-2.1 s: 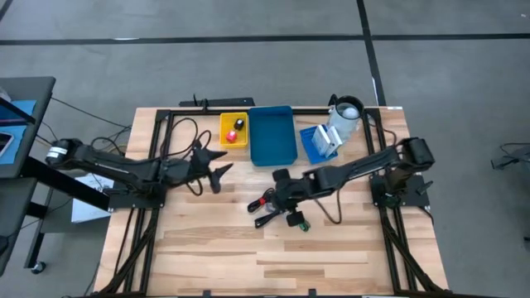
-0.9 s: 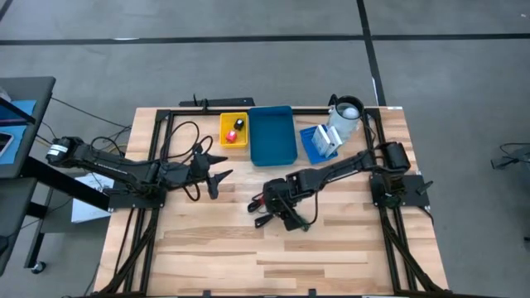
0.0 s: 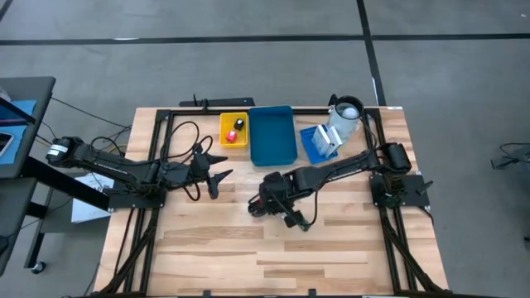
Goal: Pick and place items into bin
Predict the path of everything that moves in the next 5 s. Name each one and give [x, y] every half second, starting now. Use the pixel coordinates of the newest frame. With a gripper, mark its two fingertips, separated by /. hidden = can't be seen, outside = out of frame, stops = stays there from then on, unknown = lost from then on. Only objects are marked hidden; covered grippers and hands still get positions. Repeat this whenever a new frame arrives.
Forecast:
black bundled cable: [267, 208] [269, 155] [275, 149] [277, 153] stops
black cable with red strap: [262, 200] [262, 200] [262, 200] [262, 200] [262, 200] [262, 200] [262, 193] [265, 162] [268, 140] [269, 141] [268, 146]
robot's right gripper: [275, 205]/[275, 204] [273, 149]/[273, 148] [280, 140]/[280, 134] [276, 180]/[273, 171] [262, 196]/[257, 187] [265, 203]/[260, 195] [268, 203]/[265, 199] [267, 166]/[265, 163] [268, 136]/[268, 132] [272, 146]/[271, 142] [273, 148]/[272, 141]

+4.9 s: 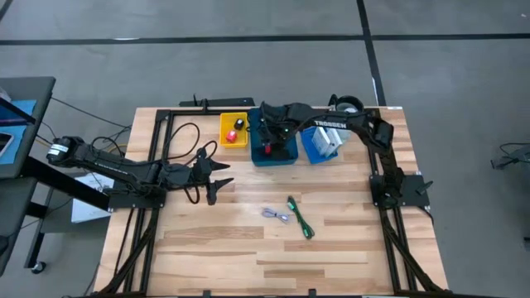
white bundled cable: [277, 215] [277, 215] [277, 215] [277, 215] [277, 215] hidden [277, 215] [276, 213] hidden hidden [260, 151]
green bundled cable: [301, 219] [301, 219] [301, 219] [301, 219] [301, 219] [301, 219] [301, 218] [302, 218] [311, 214] stops
robot's right gripper: [272, 148]/[271, 141] [283, 165]/[282, 158] [279, 199]/[276, 193] [276, 206]/[275, 199] [279, 211]/[277, 204] [274, 220]/[272, 211] [275, 218]/[273, 209] [277, 216]/[275, 209] [288, 202]/[287, 200] [263, 154]/[262, 152] [269, 149]/[269, 138]

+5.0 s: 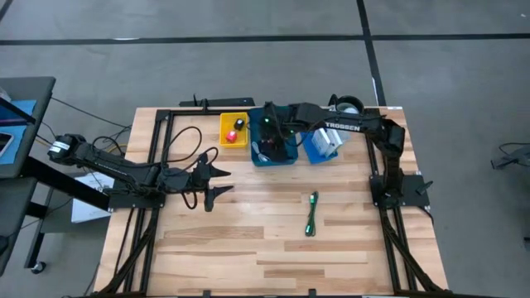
green bundled cable: [311, 214] [311, 214] [311, 215] [311, 216] [311, 218] [311, 221] [311, 223] hidden hidden [282, 137] [287, 133]
robot's left gripper: [231, 174]/[233, 186] [231, 178]/[233, 190] [231, 182]/[232, 194] [231, 182]/[232, 194] [231, 182]/[232, 194] [230, 183]/[231, 195] [226, 184]/[228, 196] [223, 185]/[224, 196] stops
robot's right gripper: [269, 149]/[269, 138] [292, 179]/[294, 168] [312, 200]/[316, 189] [308, 205]/[316, 196] [306, 215]/[317, 209] [300, 219]/[312, 218] [308, 219]/[310, 219] [290, 190]/[291, 190] [281, 149]/[283, 149] [275, 125]/[278, 125] [274, 128]/[278, 127]

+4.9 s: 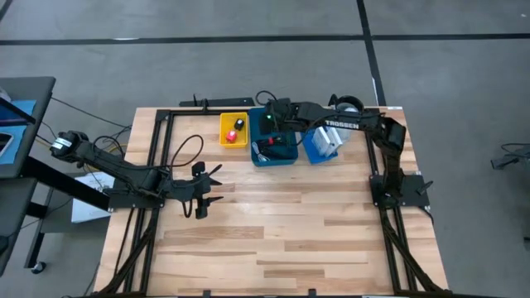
robot's left gripper: [222, 185]/[223, 196] [222, 185]/[223, 196] [213, 177]/[215, 189] [207, 163]/[210, 174] [204, 162]/[207, 173] [204, 168]/[206, 178] [202, 165]/[204, 175] [202, 164]/[204, 174] [202, 164]/[204, 174] [204, 160]/[206, 170] [201, 149]/[205, 158]
robot's right gripper: [275, 125]/[279, 124] [262, 151]/[264, 148] [248, 129]/[249, 126] [256, 135]/[256, 132] [289, 159]/[290, 154] [310, 172]/[310, 168] [320, 171]/[320, 167] [331, 168]/[331, 164] [328, 184]/[328, 180] stops

